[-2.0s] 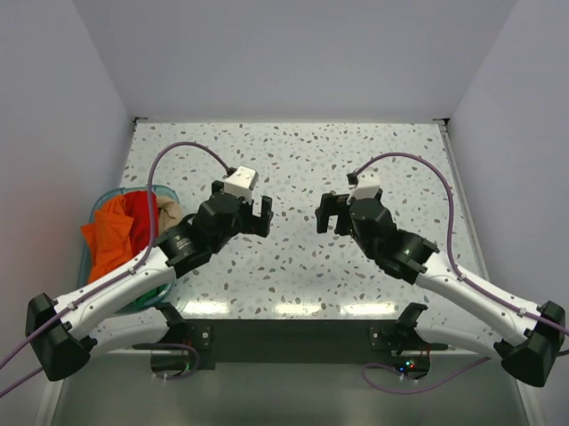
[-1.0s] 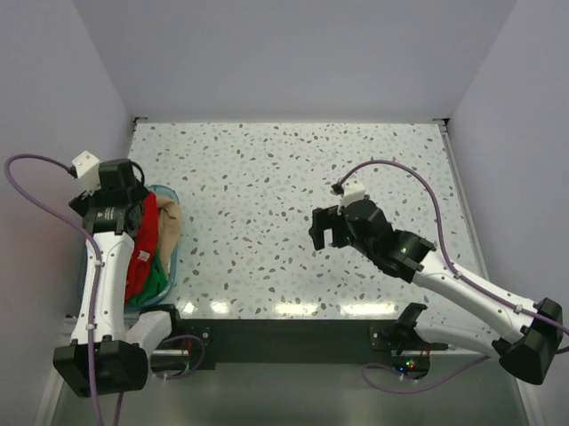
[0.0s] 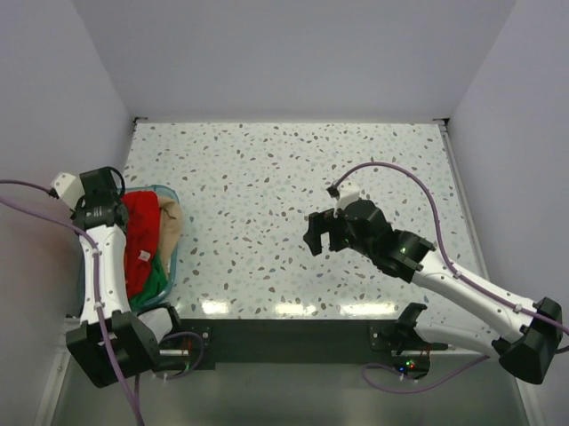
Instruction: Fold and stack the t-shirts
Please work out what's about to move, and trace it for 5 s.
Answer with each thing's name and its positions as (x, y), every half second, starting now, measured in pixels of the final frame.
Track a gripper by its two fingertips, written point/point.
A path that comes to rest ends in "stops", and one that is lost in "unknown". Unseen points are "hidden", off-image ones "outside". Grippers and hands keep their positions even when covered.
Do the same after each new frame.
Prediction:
orange t-shirt: (107, 240) (80, 171) (201, 121) (296, 224) (294, 226) (296, 226) (300, 224) (300, 209) (304, 181) (318, 163) (335, 194)
robot's left gripper: (104, 221)/(104, 221) (55, 149)/(55, 149) (198, 102)/(198, 102) (250, 169)/(270, 166) (249, 241)/(264, 240) (273, 250)/(289, 251) (270, 244)/(271, 244) (217, 216)/(218, 216) (198, 173)/(199, 173) (171, 150)/(177, 149) (206, 162)/(233, 155)
robot's right gripper: (304, 237)/(333, 226) (301, 239)/(329, 227) (308, 223)/(339, 214) (318, 218)/(350, 214) (317, 242)/(345, 239) (312, 248)/(339, 245) (337, 233)/(337, 233) (370, 165)/(370, 165) (404, 122)/(404, 122) (457, 90)/(457, 90) (395, 100)/(416, 107)

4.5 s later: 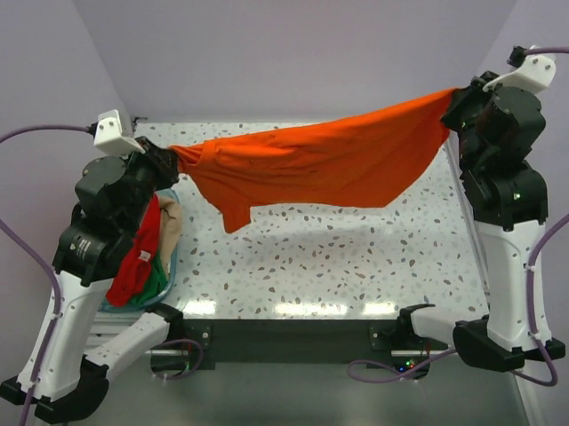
orange t-shirt: (318, 163) (335, 194) (349, 218) (349, 218) (343, 219) (315, 224) (315, 224) (314, 224) (311, 220) (281, 192) (280, 196)
robot's left gripper: (171, 150)/(177, 149) (206, 162)/(233, 156) (226, 233)/(244, 229) (253, 244)/(267, 243) (246, 241)/(246, 241) (213, 237)/(213, 237) (214, 229)/(214, 229) (215, 229)/(215, 229) (217, 214)/(217, 214) (195, 142)/(195, 142) (159, 108)/(159, 108)
robot's right gripper: (457, 90)/(457, 90) (395, 100)/(416, 107) (394, 158)/(422, 170) (383, 188)/(407, 201) (385, 199)/(410, 213) (378, 252)/(400, 268) (359, 276)/(377, 287) (367, 289)/(382, 297) (362, 261)/(362, 261) (388, 177)/(388, 177) (418, 132)/(419, 132)

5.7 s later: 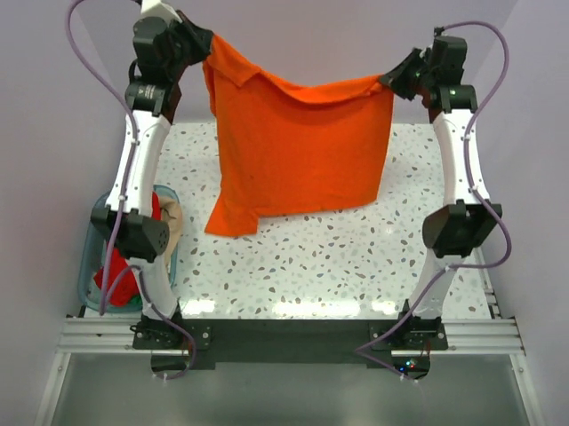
orange t-shirt: (293, 145) (289, 141) (286, 158) (286, 187) stops
robot's left gripper: (209, 30)/(209, 30) (180, 41)/(180, 41) (217, 190)/(217, 190) (211, 239)/(221, 231) (208, 255)/(217, 248) (200, 227)/(209, 220) (194, 223)/(205, 216) (196, 224)/(206, 217) (205, 243)/(215, 237) (214, 243)/(219, 240) (233, 244)/(233, 244)
robot's right gripper: (381, 79)/(381, 79) (385, 86)/(385, 86) (374, 203)/(374, 203) (385, 224)/(399, 236) (352, 231)/(366, 238) (271, 253)/(286, 250) (259, 259)/(270, 255) (269, 258)/(269, 257) (282, 251)/(283, 251) (272, 260)/(278, 257) (331, 219)/(343, 221)

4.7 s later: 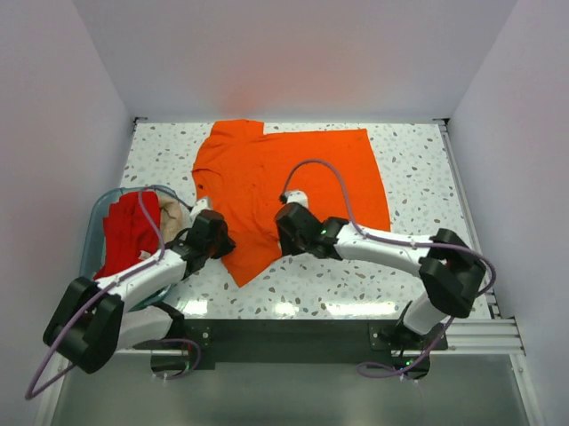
orange t-shirt: (285, 190) (285, 190) (283, 193) (283, 193) (283, 193) (283, 193) (284, 194) (286, 193) (290, 184) (288, 177) (286, 176)
robot's left gripper: (233, 242)/(233, 242) (224, 252)/(224, 252) (210, 266)/(210, 266) (211, 272)/(219, 267) (222, 277)/(227, 274) (224, 270)/(224, 270) (220, 266)/(220, 266) (223, 238)/(223, 238) (223, 200)/(223, 200) (218, 178)/(218, 178) (222, 165)/(222, 165)
robot's right gripper: (283, 246)/(294, 243) (365, 222)/(376, 227) (386, 234)/(396, 241) (381, 235)/(389, 241) (382, 235)/(386, 238) (385, 238)/(385, 238) (393, 235)/(393, 235) (395, 223)/(395, 223) (389, 205)/(389, 205) (386, 181)/(386, 181) (382, 184)/(382, 184)

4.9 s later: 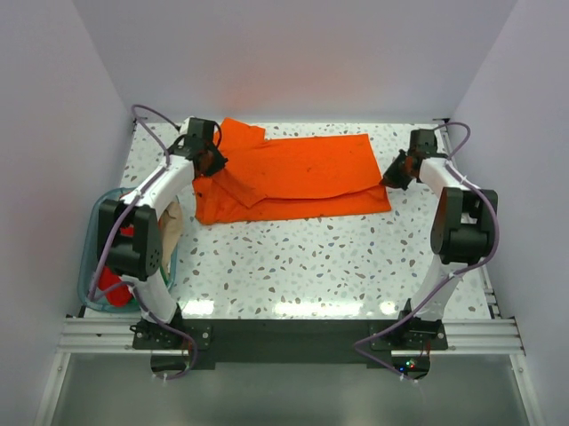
orange t-shirt: (286, 176) (286, 175) (286, 175) (286, 175) (286, 175) (286, 175) (286, 175) (286, 175) (286, 175) (292, 194) (298, 212)
robot's left gripper: (221, 166)/(221, 166) (219, 160)/(219, 160) (216, 162)/(216, 162) (216, 164)/(216, 164) (202, 183)/(216, 172) (204, 215)/(216, 205) (198, 220)/(211, 210) (197, 220)/(206, 213) (199, 211)/(199, 211) (199, 221)/(199, 221) (188, 252)/(204, 240)
robot's right gripper: (382, 183)/(382, 183) (381, 183)/(381, 183) (381, 178)/(381, 178) (380, 179)/(381, 180) (378, 177)/(390, 187) (378, 202)/(388, 211) (377, 203)/(387, 211) (379, 206)/(384, 210) (382, 208)/(382, 208) (404, 218)/(404, 218) (406, 233)/(423, 251)

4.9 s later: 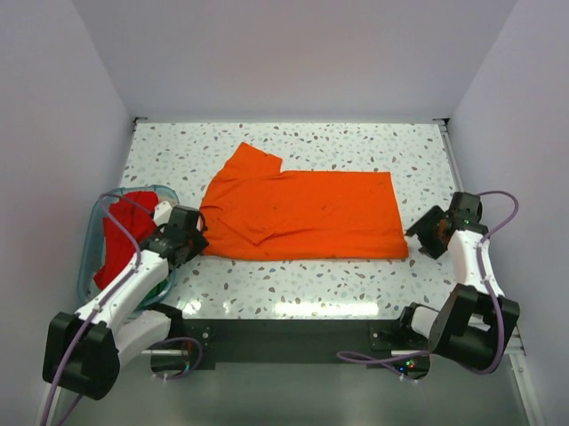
robot's left gripper: (192, 250)/(202, 242) (209, 228)/(219, 222) (233, 232)/(234, 232) (215, 240)/(216, 239) (215, 241)/(216, 241) (216, 240)/(216, 240) (215, 241)/(216, 241) (215, 242)/(216, 241) (216, 241)/(217, 240) (211, 243)/(212, 243) (209, 245)/(210, 244)
robot's right gripper: (407, 235)/(419, 248) (368, 220)/(386, 228) (273, 231)/(289, 224) (250, 236)/(259, 228) (249, 242)/(256, 234) (253, 241)/(257, 237) (255, 237)/(256, 236) (264, 214)/(265, 214) (267, 204)/(273, 201) (279, 207)/(290, 202) (256, 227)/(262, 224)

